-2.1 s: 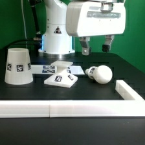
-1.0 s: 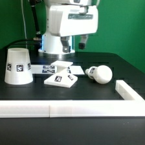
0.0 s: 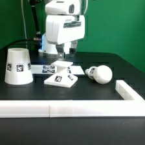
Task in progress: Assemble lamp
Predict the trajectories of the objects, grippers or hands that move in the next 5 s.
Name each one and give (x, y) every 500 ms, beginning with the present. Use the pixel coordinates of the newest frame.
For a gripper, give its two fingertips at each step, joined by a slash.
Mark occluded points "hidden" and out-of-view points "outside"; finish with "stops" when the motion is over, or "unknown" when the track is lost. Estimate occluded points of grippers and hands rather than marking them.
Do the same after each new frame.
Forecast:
white lamp base: (61, 75) (61, 75) (61, 75) (61, 75) (61, 75) (65, 80) (74, 86) (88, 89) (101, 92) (105, 93) (110, 94)
gripper: (62, 58)/(71, 54) (61, 64)/(70, 60) (59, 68)/(67, 63) (59, 69)/(66, 64) (59, 69)/(66, 65) (62, 72)/(70, 67) (72, 79)/(83, 74) (83, 79)/(101, 77) (92, 83)/(112, 81) (103, 87)/(124, 86) (100, 88)/(128, 86)

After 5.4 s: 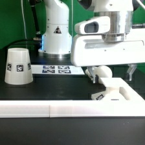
white light bulb: (100, 74) (100, 74) (100, 74) (100, 74) (100, 74) (100, 74) (100, 74) (100, 74) (100, 74) (101, 74) (100, 71)
gripper: (98, 81)/(125, 79) (98, 61)/(121, 60) (98, 64)/(117, 61) (98, 65)/(115, 61) (99, 68)/(113, 63) (101, 69)/(115, 64) (100, 68)/(114, 61) (96, 69)/(110, 61) (97, 73)/(110, 65) (97, 77)/(110, 69) (97, 81)/(109, 72)

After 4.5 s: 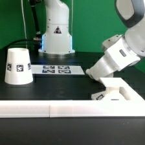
white light bulb: (101, 74) (100, 71) (100, 68) (97, 56) (89, 45) (86, 44) (88, 38) (85, 40) (82, 41) (91, 43) (103, 45)
gripper: (97, 77)/(110, 69) (97, 81)/(109, 72) (98, 79)/(108, 72) (91, 58)/(102, 52) (83, 51)/(96, 45) (80, 49)/(93, 43) (80, 42)/(95, 37) (75, 45)/(91, 42) (74, 41)/(90, 40) (84, 43)/(100, 41) (92, 45)/(109, 43)

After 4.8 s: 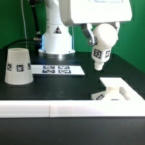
white lamp base: (113, 95) (113, 95) (113, 95) (113, 95) (113, 95) (113, 95) (113, 95) (113, 94) (112, 94) (111, 94) (110, 94)
white light bulb: (103, 44) (103, 45) (105, 48) (112, 51) (115, 51) (115, 52) (116, 54) (116, 59) (114, 61) (113, 61) (112, 61)
gripper: (95, 44)/(111, 42) (85, 46)/(103, 46) (101, 47)/(120, 45) (98, 49)/(117, 49) (103, 48)/(122, 48) (105, 50)/(124, 50) (106, 53)/(125, 52) (106, 56)/(125, 55) (104, 59)/(123, 59) (101, 59)/(122, 59) (99, 58)/(121, 59)

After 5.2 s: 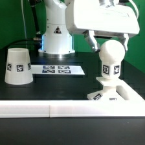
white lamp base: (110, 94) (110, 94) (110, 94) (109, 94) (109, 95) (109, 95) (113, 94) (114, 95) stops
white light bulb: (111, 61) (111, 61) (111, 61) (110, 61) (110, 61) (110, 62) (112, 61) (113, 61) (113, 62) (115, 62) (118, 63)
gripper: (99, 52)/(121, 53) (100, 48)/(122, 48) (99, 53)/(120, 49) (99, 57)/(121, 51) (100, 59)/(120, 54) (101, 59)/(120, 54) (101, 58)/(125, 55) (100, 57)/(125, 56) (104, 57)/(125, 56) (107, 57)/(122, 60) (108, 57)/(127, 60)

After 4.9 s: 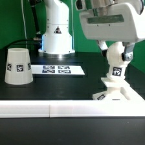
gripper: (108, 57)/(124, 60) (106, 58)/(134, 57) (104, 60)/(134, 56) (110, 61)/(133, 56) (113, 62)/(127, 56) (121, 62)/(120, 57) (118, 63)/(118, 59) (114, 63)/(121, 59) (110, 62)/(126, 59) (104, 62)/(127, 60) (104, 63)/(129, 62)

